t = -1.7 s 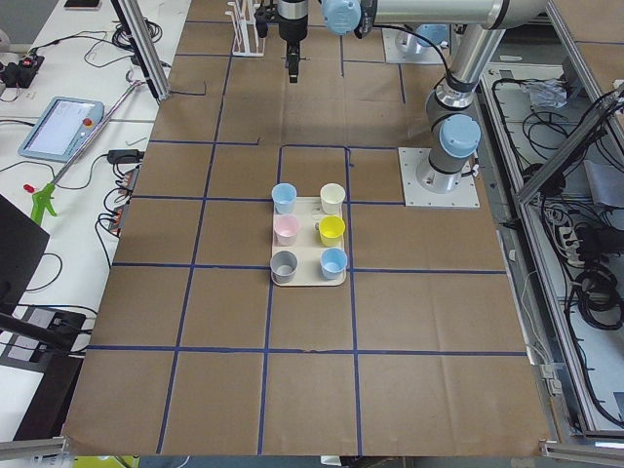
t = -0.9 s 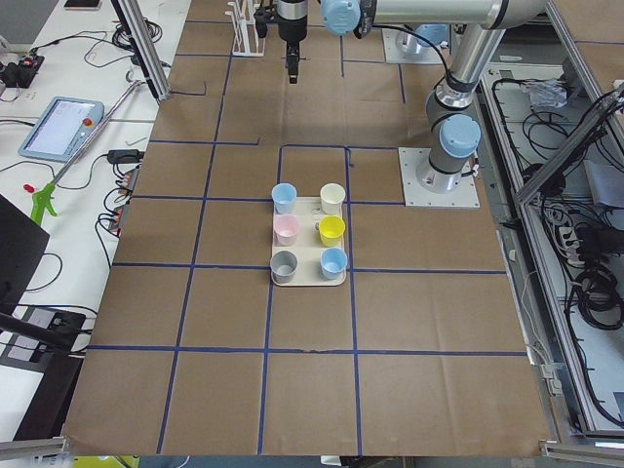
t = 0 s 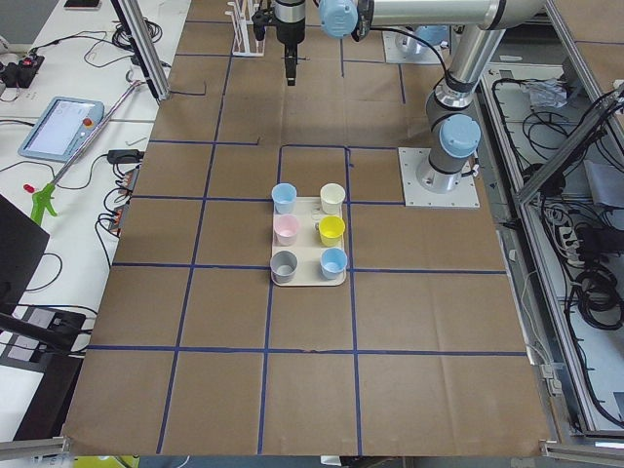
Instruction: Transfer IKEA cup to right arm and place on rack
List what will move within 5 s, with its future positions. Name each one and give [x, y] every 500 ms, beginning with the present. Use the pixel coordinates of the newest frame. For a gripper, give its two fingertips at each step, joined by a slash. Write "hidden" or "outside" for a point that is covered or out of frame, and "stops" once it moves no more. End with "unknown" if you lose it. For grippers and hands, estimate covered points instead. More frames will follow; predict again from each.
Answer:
light blue cup: [284, 198] [284, 198] [284, 198] [284, 198] [284, 198] [284, 198] [284, 198] [284, 198] [283, 198] [280, 193] [260, 155]
robot's left gripper: [292, 86]/[292, 66] [285, 100]/[286, 80] [284, 131]/[285, 108] [284, 152]/[285, 128] [280, 169]/[281, 146] [280, 184]/[282, 162] [287, 194]/[288, 172] [289, 198]/[290, 177] [286, 193]/[287, 186] [279, 182]/[279, 182] [264, 147]/[265, 146]
robot's right gripper: outside outside outside [286, 1]/outside [278, 0]/[284, 4] outside/[285, 5] outside/[288, 4] outside/[288, 5] stops

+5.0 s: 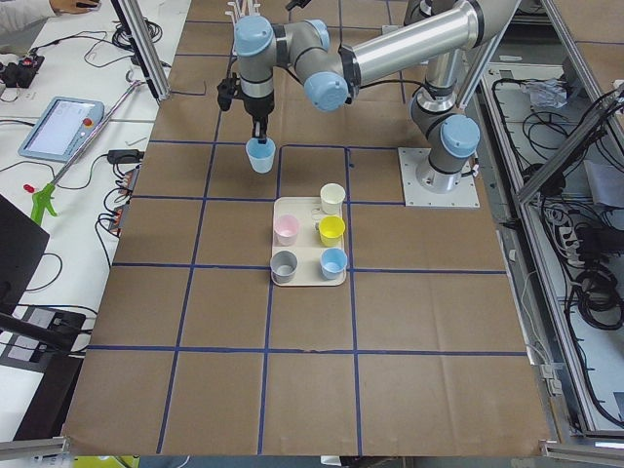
light blue cup: [260, 155] [250, 106] [240, 58] [247, 40] [260, 34] [267, 33] [273, 32] stops
robot's left gripper: [264, 147]/[265, 146] [255, 94]/[255, 93] [245, 45]/[245, 45] [254, 29]/[254, 29] [274, 30]/[275, 29] [282, 29]/[282, 29] stops
robot's right gripper: outside/[287, 9] outside/[286, 8] outside/[286, 8] outside/[287, 8] outside/[288, 9] outside/[292, 16] [284, 5]/[298, 26] [276, 8]/[292, 29] [267, 12]/[283, 33] [264, 19]/[280, 38] [262, 21]/[278, 41]

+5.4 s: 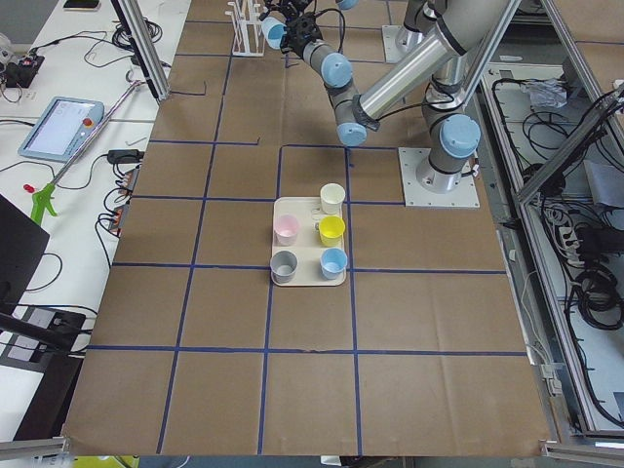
light blue cup: [274, 32] [275, 33] [275, 33] [274, 32] [263, 24] [246, 2] hidden hidden hidden [227, 0] [228, 3]
robot's left gripper: [286, 29]/[286, 28] [286, 28]/[286, 28] [281, 30]/[287, 26] [273, 37]/[292, 23] [259, 57]/[279, 38] [241, 92]/[252, 69] [243, 105]/[247, 84] [270, 94]/[269, 74] [285, 84]/[284, 64] [302, 117]/[304, 95] [327, 158]/[328, 134]
robot's right gripper: [262, 21]/[278, 41] [263, 27]/[275, 40] [263, 26]/[275, 40] [262, 26]/[274, 40] [251, 16]/[262, 31] outside outside outside outside outside outside

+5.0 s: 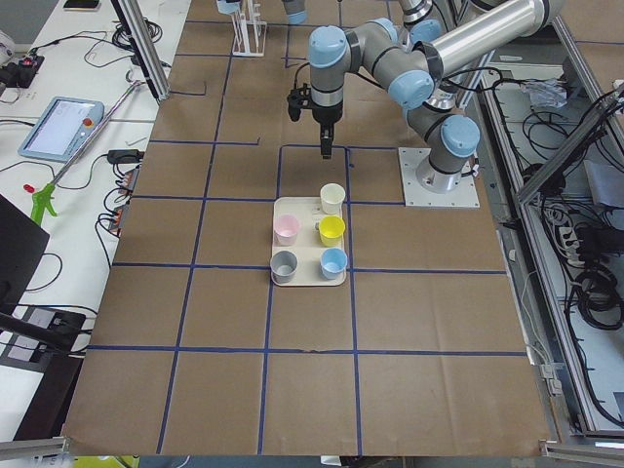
light blue cup: [228, 3] [229, 9] [230, 16] [231, 21] [231, 21] [231, 21] [231, 21] hidden hidden [231, 21] [231, 21]
cream cup: [332, 198] [332, 198] [332, 198] [332, 198] [332, 200] [325, 198] [301, 175] [260, 117] [239, 63] [240, 31] [253, 29]
robot's left gripper: [327, 158]/[328, 134] [330, 179]/[331, 156] [332, 193]/[332, 171] [333, 198]/[334, 176] [332, 199]/[333, 183] [327, 191]/[327, 191] [300, 165]/[300, 164] [256, 110]/[256, 110] [245, 53]/[245, 53] [246, 20]/[247, 19] [264, 26]/[264, 25]
robot's right gripper: outside [221, 3]/outside [222, 5]/outside outside outside outside outside outside/[284, 2] outside/[284, 2] outside/[284, 6] outside/[286, 13]

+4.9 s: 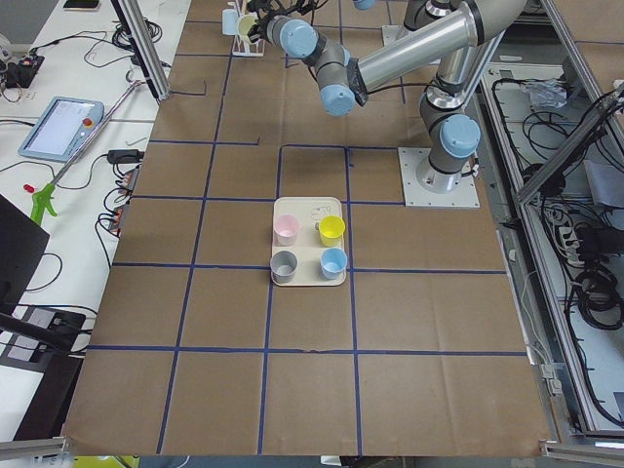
cream cup: [248, 26] [267, 34] [277, 31] [285, 27] [285, 27] [285, 27] [285, 27] [285, 27] [285, 27] [282, 24] [279, 20]
robot's left gripper: [257, 21]/[257, 21] [282, 31]/[282, 31] [292, 27]/[292, 27] [296, 24]/[297, 24] [297, 23]/[297, 23] [296, 24]/[297, 23] [296, 24]/[297, 23] [296, 24]/[297, 23] [295, 24]/[297, 22] [290, 25]/[301, 20] [282, 31]/[305, 19]
robot's right gripper: outside/[285, 11] outside/[289, 23] [278, 8]/[293, 31] [277, 8]/[292, 31] [276, 11]/[292, 33] [275, 14]/[291, 37] [275, 15]/[290, 36] [275, 18]/[287, 35] [275, 19]/[287, 35] [275, 18]/[286, 35] [268, 12]/[280, 28]

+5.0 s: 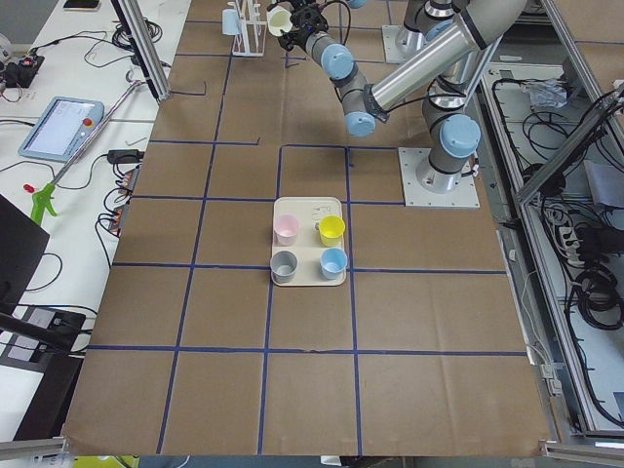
cream cup: [279, 20] [269, 11] [261, 4] hidden hidden hidden hidden hidden hidden hidden [234, 2]
robot's left gripper: [282, 31]/[305, 19] [262, 56]/[283, 37] [237, 89]/[247, 63] [254, 103]/[257, 80] [287, 95]/[287, 74] [302, 86]/[300, 66] [300, 86]/[299, 66] [295, 87]/[295, 66] stops
robot's right gripper: [268, 12]/[280, 28] outside/[269, 15] outside outside outside outside outside outside outside stops

